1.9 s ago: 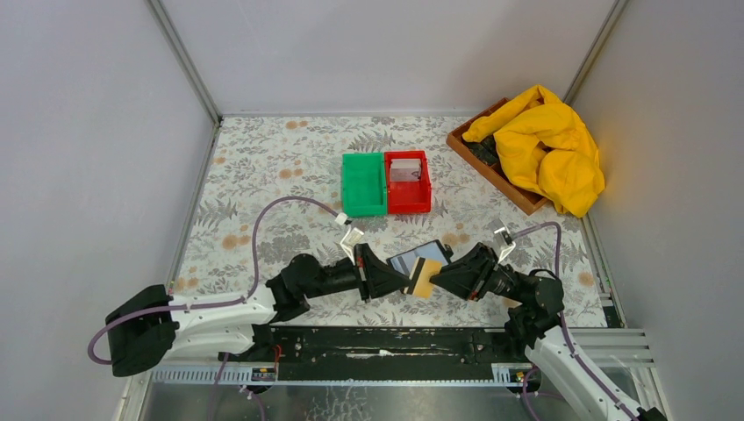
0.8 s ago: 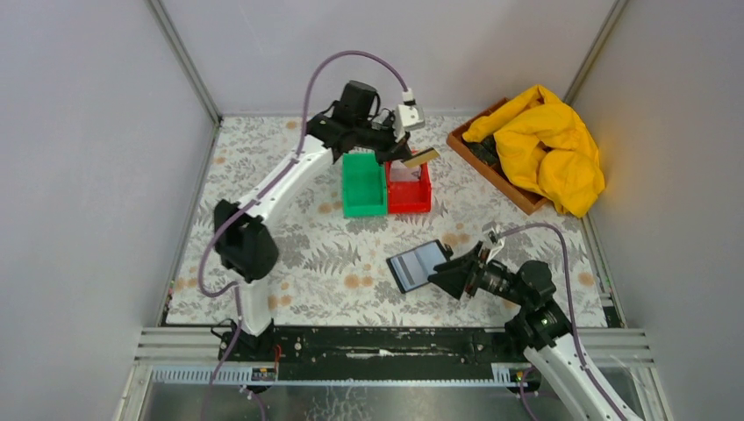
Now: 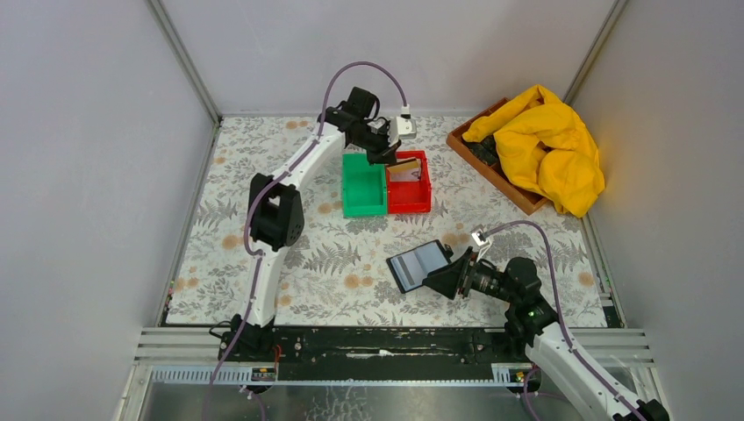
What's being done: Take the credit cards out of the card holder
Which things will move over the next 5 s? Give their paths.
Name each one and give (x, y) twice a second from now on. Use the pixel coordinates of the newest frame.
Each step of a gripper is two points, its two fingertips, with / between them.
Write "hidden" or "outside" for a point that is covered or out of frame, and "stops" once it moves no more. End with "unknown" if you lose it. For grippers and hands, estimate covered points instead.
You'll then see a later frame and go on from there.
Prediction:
robot's left gripper: (392, 160)/(392, 160) (397, 160)/(397, 160) (394, 165)/(394, 165) (393, 165)/(393, 165) (390, 165)/(390, 165) (387, 171)/(387, 171) (386, 160)/(386, 160) (386, 162)/(386, 162) (384, 166)/(384, 166) stops

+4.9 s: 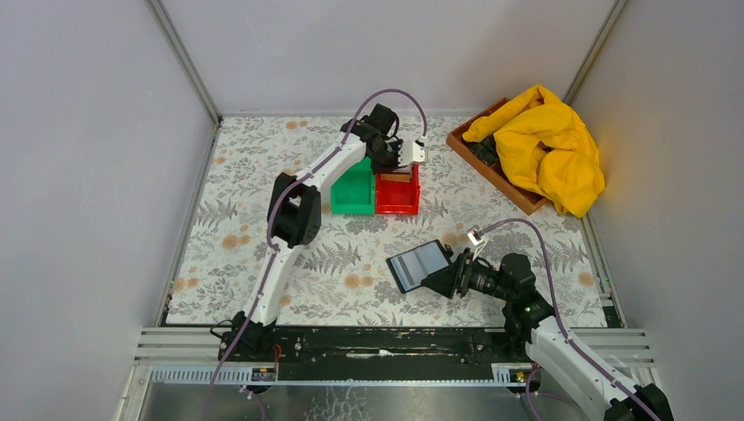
gold credit card: (395, 177) (395, 172) (395, 168) hidden hidden (385, 169) (385, 169) (385, 169) (384, 169) stops
green bin: (353, 184) (349, 176) (351, 166) (348, 151) (351, 143) (354, 144) (355, 144) (355, 144) (354, 144) (350, 147) (341, 156)
red bin: (398, 184) (392, 180) (392, 175) (388, 168) (387, 165) (387, 163) (387, 163) (386, 163) (385, 163) (383, 164) (379, 166)
robot's left gripper: (385, 169)/(385, 169) (381, 167)/(382, 172) (380, 157)/(382, 165) (379, 147)/(383, 158) (380, 128)/(385, 140) (376, 125)/(386, 140) (340, 128)/(363, 136) (312, 187)/(337, 190) (318, 191)/(343, 195) stops
robot's right gripper: (421, 281)/(427, 277) (420, 278)/(425, 274) (420, 278)/(425, 273) (420, 278)/(425, 273) (420, 278)/(425, 273) (420, 276)/(427, 272) (413, 208)/(426, 208) (394, 166)/(408, 167) (397, 168)/(409, 169) (395, 169)/(404, 169) (396, 169)/(400, 169)

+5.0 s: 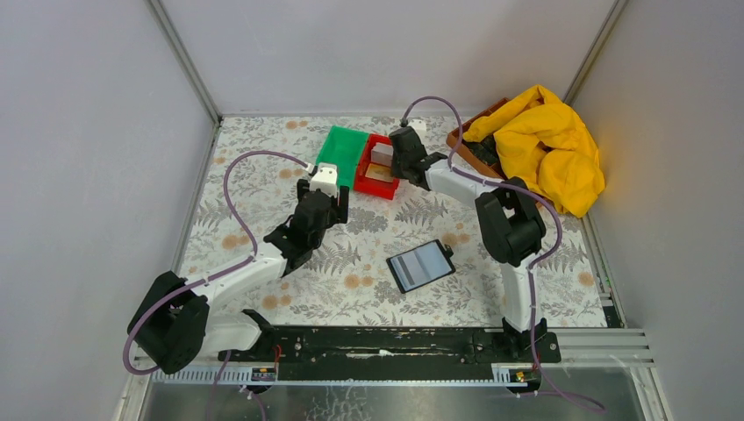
gold credit card: (379, 172) (379, 188) (373, 213) (372, 206) (372, 202) (371, 202) (369, 200) (366, 184) stops
green bin: (341, 157) (339, 179) (330, 208) (328, 215) (327, 215) (327, 215) (327, 212) (325, 204) stops
red bin: (379, 166) (380, 183) (374, 208) (372, 214) (372, 214) (372, 213) (373, 209) (370, 192) stops
robot's left gripper: (320, 194)/(344, 198) (320, 194)/(345, 198) (321, 196)/(345, 199) (320, 200)/(344, 203) (334, 205)/(359, 209) (384, 240)/(384, 240) (386, 243)/(386, 243) (367, 231)/(367, 231) (391, 224)/(411, 233) (383, 227)/(409, 236) (378, 227)/(404, 233)
robot's right gripper: (396, 169)/(400, 169) (399, 182)/(403, 182) (391, 208)/(394, 207) (388, 216)/(403, 214) (412, 221)/(427, 221) (439, 244)/(445, 244) (440, 247)/(446, 247) (436, 250)/(451, 249) (427, 253)/(438, 251) (432, 287)/(435, 286) (410, 282)/(413, 281)

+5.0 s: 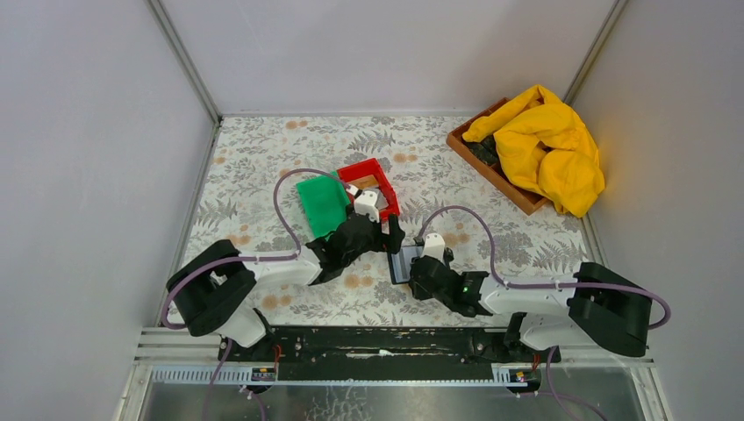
black card holder: (418, 264) (418, 263) (418, 261) (419, 261) (421, 263) (424, 270) (426, 277) stops
robot's left gripper: (377, 226)/(404, 232) (361, 220)/(380, 219) (355, 225)/(374, 222) (362, 224)/(380, 222) (363, 225)/(382, 224) (382, 233)/(396, 235) (420, 256)/(420, 256) (427, 266)/(427, 266) (432, 274)/(432, 274) (439, 283)/(439, 283) (414, 251)/(428, 260)
robot's right gripper: (410, 282)/(413, 282) (403, 269)/(418, 264) (400, 264)/(416, 258) (399, 264)/(410, 260) (405, 261)/(405, 261) (412, 257)/(412, 257) (422, 259)/(422, 259) (420, 260)/(435, 257) (443, 267)/(443, 267) (452, 270)/(452, 270) (440, 298)/(440, 298)

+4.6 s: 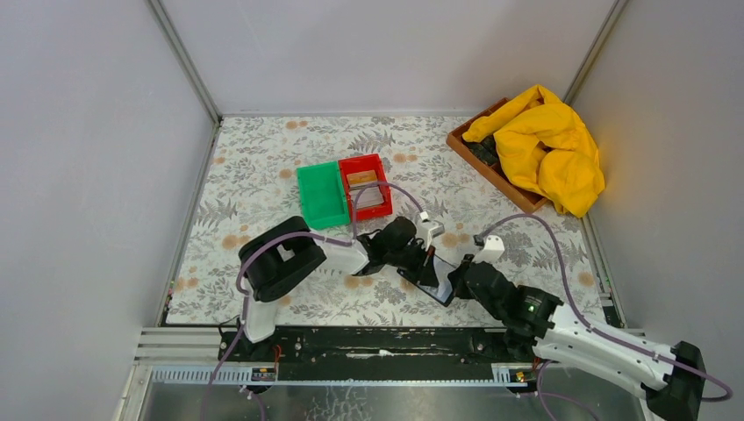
black card holder: (429, 278) (430, 275) (432, 275) (430, 275) (425, 274) (418, 273) (412, 272) stops
robot's left gripper: (438, 282)/(438, 282) (412, 246)/(430, 258) (401, 237)/(423, 250) (399, 233)/(420, 245) (400, 235)/(419, 243) (405, 247)/(423, 250) (408, 260)/(427, 262) (407, 269)/(426, 270) (412, 264)/(432, 265) (414, 266)/(433, 267) (420, 266)/(438, 265)
robot's right gripper: (450, 275)/(450, 275) (440, 299)/(440, 299) (447, 293)/(450, 293) (462, 276)/(465, 277) (445, 266)/(449, 267) (442, 255)/(445, 256) (445, 262)/(448, 262) (439, 269)/(441, 270) (441, 276)/(444, 276) stops

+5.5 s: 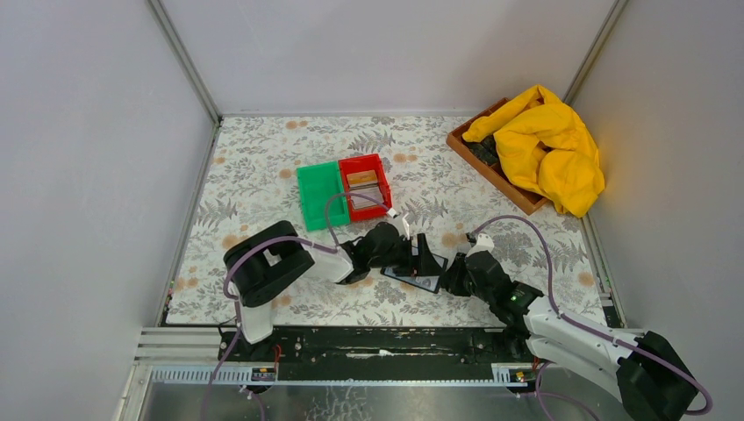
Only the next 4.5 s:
robot's left gripper: (427, 272)/(444, 271) (433, 275)/(443, 274) (425, 274)/(436, 273) (414, 270)/(424, 268) (413, 266)/(416, 266) (412, 267)/(414, 266) (408, 260)/(422, 259) (418, 266)/(432, 265) (421, 266)/(434, 265) (428, 266)/(440, 263)

